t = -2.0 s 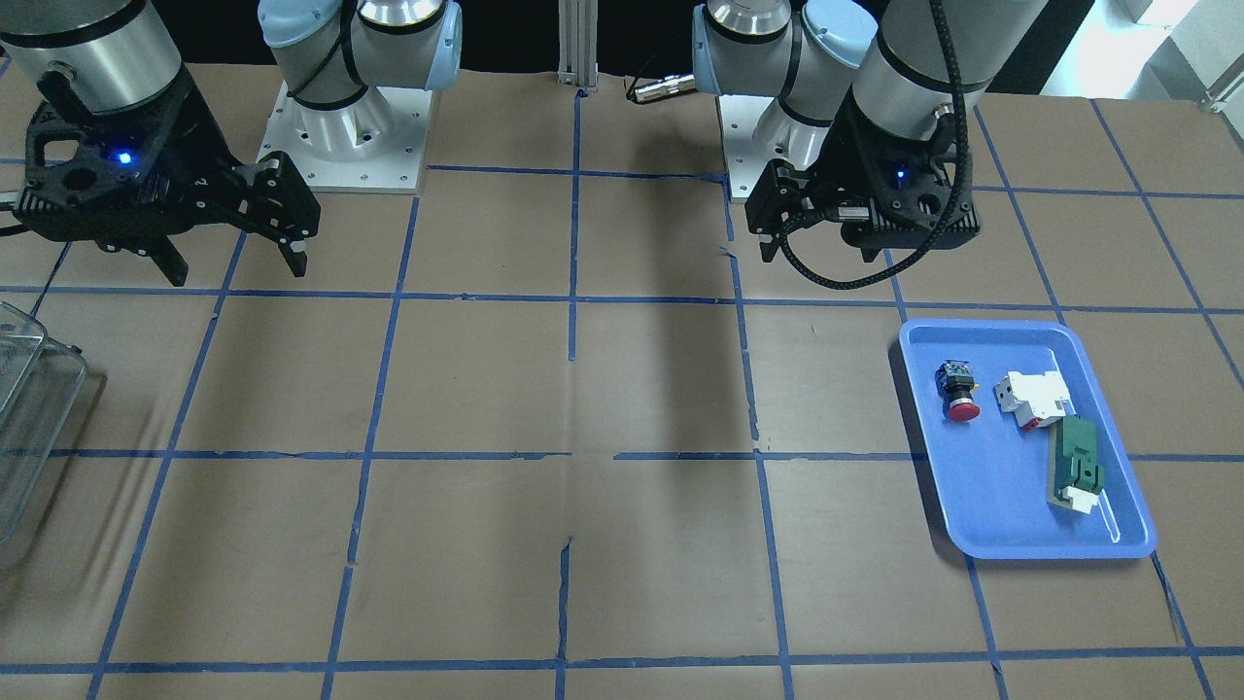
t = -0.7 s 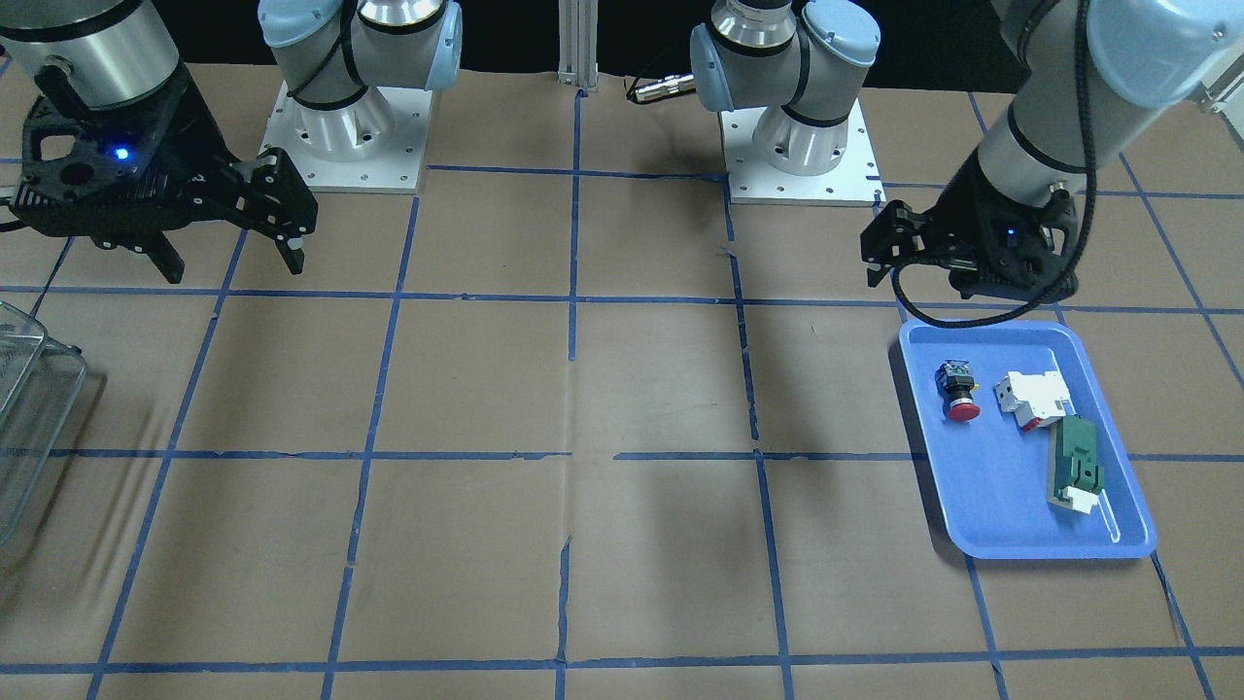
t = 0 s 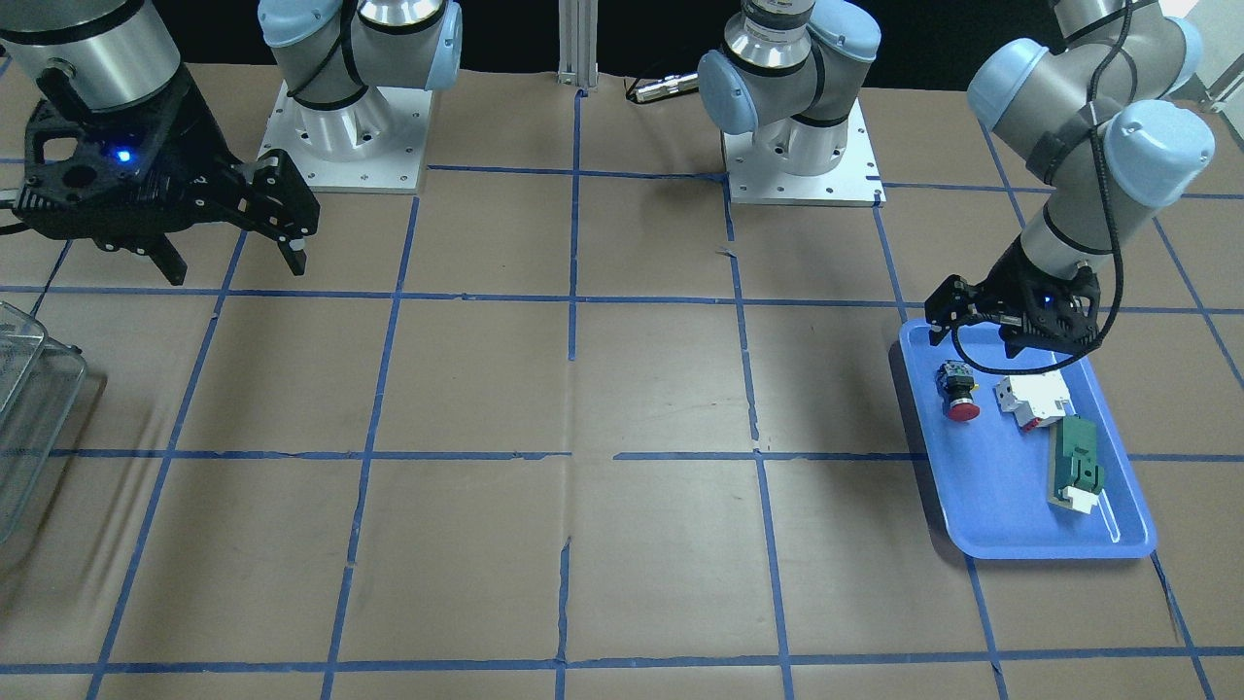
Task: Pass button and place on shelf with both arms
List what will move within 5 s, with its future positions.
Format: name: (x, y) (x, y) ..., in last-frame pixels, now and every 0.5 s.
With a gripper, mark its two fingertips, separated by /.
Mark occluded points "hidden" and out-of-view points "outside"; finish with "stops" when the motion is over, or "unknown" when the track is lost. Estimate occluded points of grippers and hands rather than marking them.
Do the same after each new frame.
red push button: (958, 389) (958, 389) (958, 389) (958, 389) (960, 389) (962, 390) (964, 391) (951, 385) (936, 378) (920, 372) (805, 354)
robot's left gripper: (1003, 353)/(933, 342) (984, 364)/(920, 355) (986, 373)/(926, 368) (999, 377)/(940, 376) (993, 378)/(935, 376) (979, 377)/(929, 375) (966, 381)/(938, 379) (993, 393)/(964, 389) (1027, 402)/(995, 388) (952, 381)/(922, 353) (788, 370)/(771, 335)

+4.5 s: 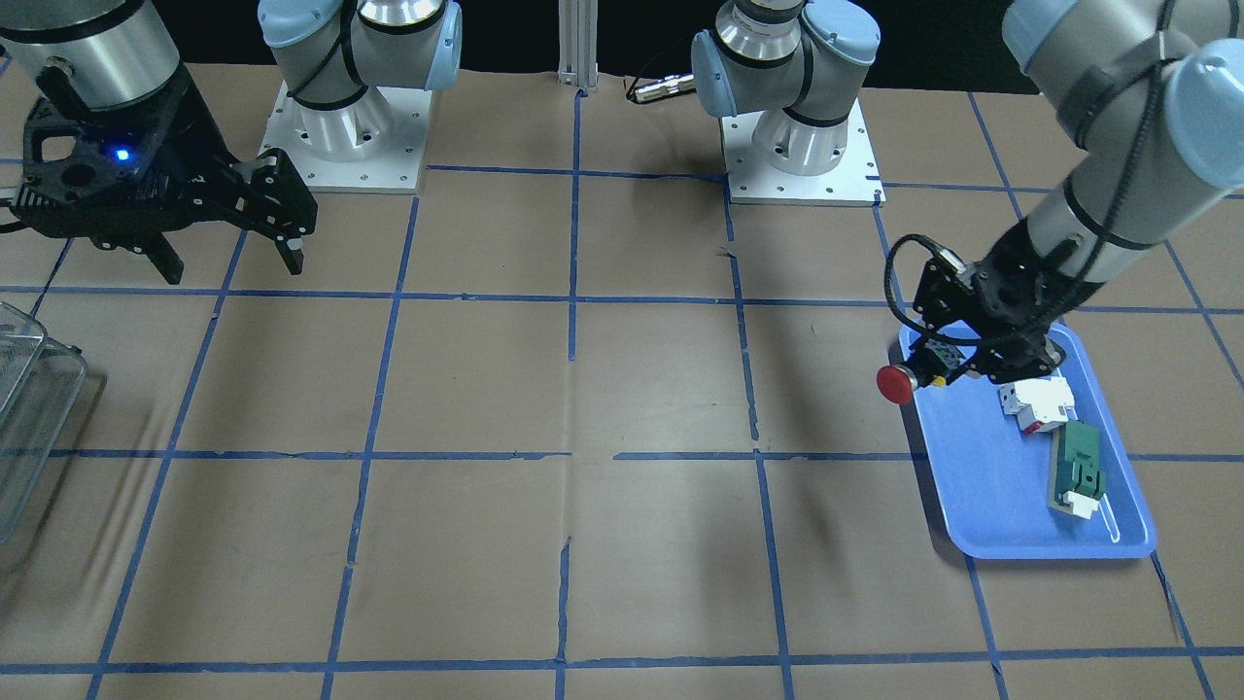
red push button: (919, 371) (797, 353) (675, 335) (617, 320) (591, 306) (565, 293) (558, 288) stops
robot's left gripper: (942, 380)/(913, 352) (779, 370)/(763, 335) (668, 370)/(666, 336) (618, 358)/(617, 324) (577, 341)/(576, 307) (572, 332)/(571, 299) stops
robot's right gripper: (292, 270)/(181, 279) (293, 266)/(183, 274) (291, 258)/(182, 274) (267, 247)/(157, 263) (296, 245)/(192, 270) (433, 254)/(360, 295) (533, 251)/(461, 311) (528, 222)/(463, 287) (519, 215)/(479, 283) (526, 236)/(512, 293) (528, 223)/(519, 286)

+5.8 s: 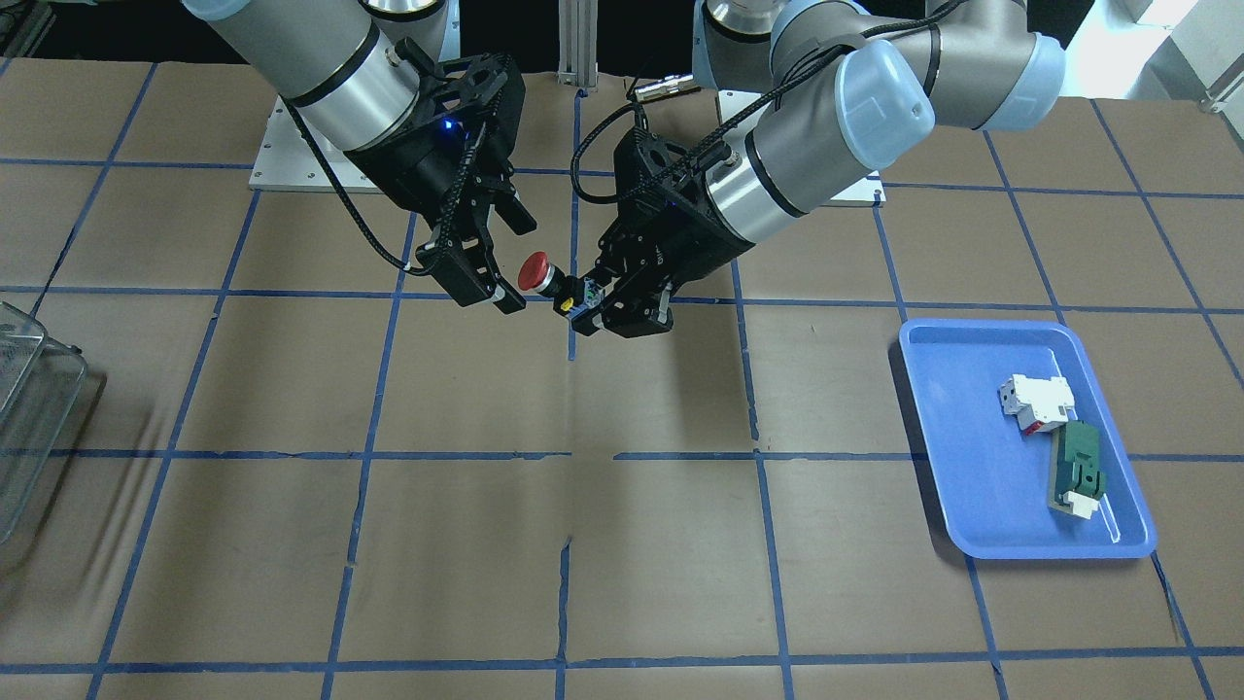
red push button: (558, 286) (558, 286) (558, 286) (558, 286) (559, 285) (560, 283) (560, 280) (520, 294) (492, 303) hidden hidden
robot's left gripper: (575, 329)/(573, 296) (575, 329)/(573, 296) (574, 329)/(573, 296) (575, 329)/(573, 296) (575, 330)/(574, 297) (576, 330)/(574, 298) (581, 338)/(578, 294) (630, 362)/(610, 288) (690, 345)/(648, 273) (772, 296)/(697, 242) (818, 266)/(724, 241)
robot's right gripper: (527, 235)/(515, 307) (530, 242)/(519, 315) (535, 245)/(524, 319) (542, 248)/(533, 319) (554, 255)/(548, 310) (555, 264)/(552, 297) (555, 263)/(552, 296) (548, 268)/(543, 299) (382, 317)/(362, 348) (11, 359)/outside outside

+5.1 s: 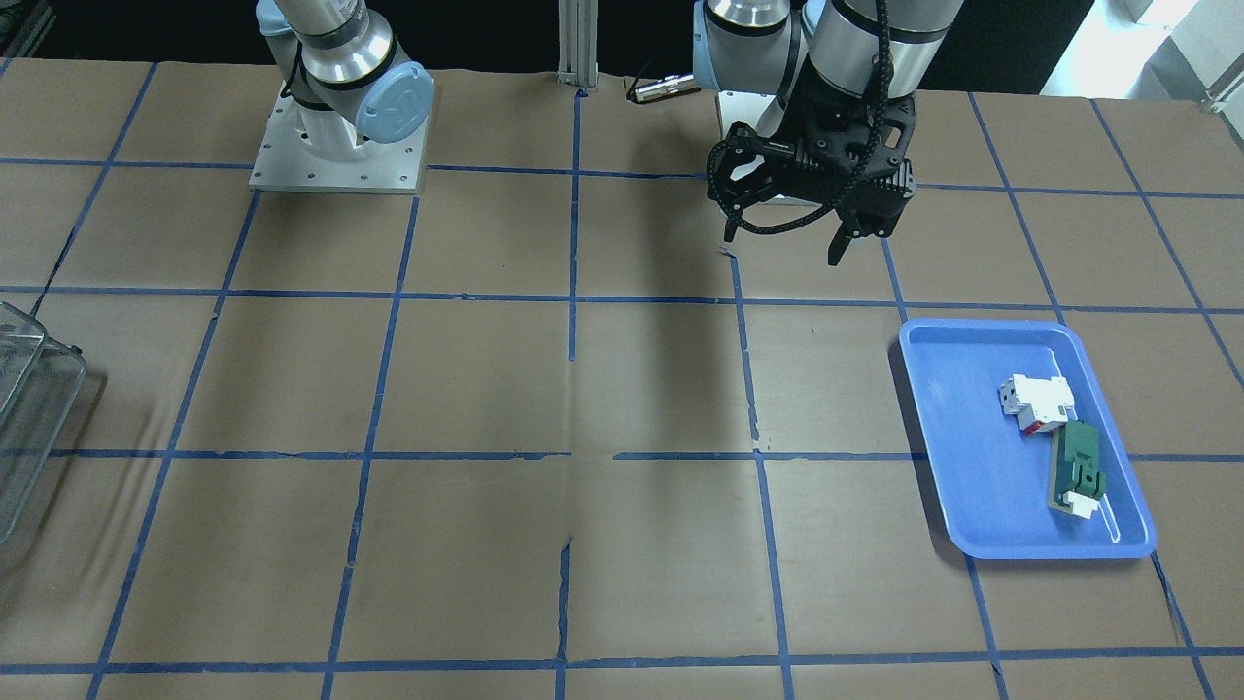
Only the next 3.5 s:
robot's right gripper: outside outside outside outside (9, 267)/outside (209, 259)/(96, 268) (311, 244)/(211, 233) (292, 258)/(192, 244)

